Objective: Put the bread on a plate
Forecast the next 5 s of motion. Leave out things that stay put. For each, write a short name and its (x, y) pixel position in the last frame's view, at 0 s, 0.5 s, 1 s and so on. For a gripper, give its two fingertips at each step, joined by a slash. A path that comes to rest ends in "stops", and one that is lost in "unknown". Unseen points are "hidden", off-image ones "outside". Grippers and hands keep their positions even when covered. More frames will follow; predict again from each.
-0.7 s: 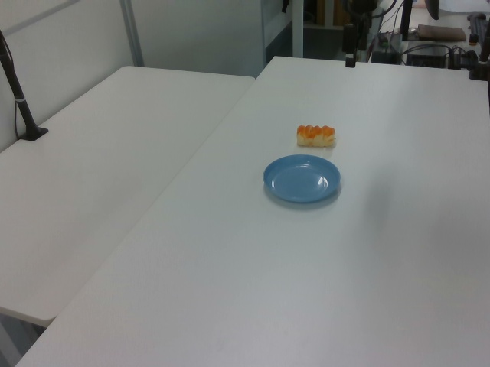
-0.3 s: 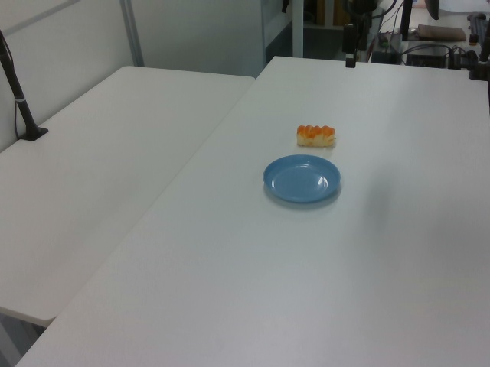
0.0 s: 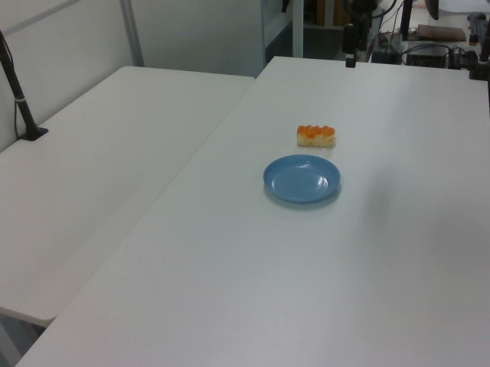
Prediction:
toy bread loaf: (316, 136) (316, 136) (316, 136) (316, 136) (316, 136) (316, 136) (316, 136) (315, 135) (313, 126) (310, 138) (306, 163)
gripper: (362, 50)/(351, 66) (362, 50)/(351, 66) (363, 50)/(354, 66) (354, 57)/(346, 73) (338, 83)/(331, 99) (328, 108)/(321, 124) (325, 125)/(317, 140) (318, 135)/(313, 143) (314, 125)/(309, 133) (314, 134)/(311, 142) (309, 167)/(303, 177)

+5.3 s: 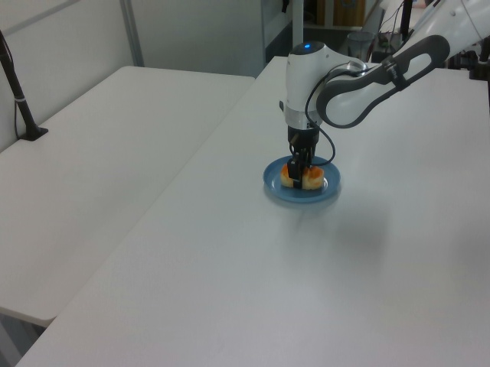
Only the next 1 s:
gripper: (305, 175)/(298, 186) (302, 160)/(290, 178) (340, 86)/(328, 103)

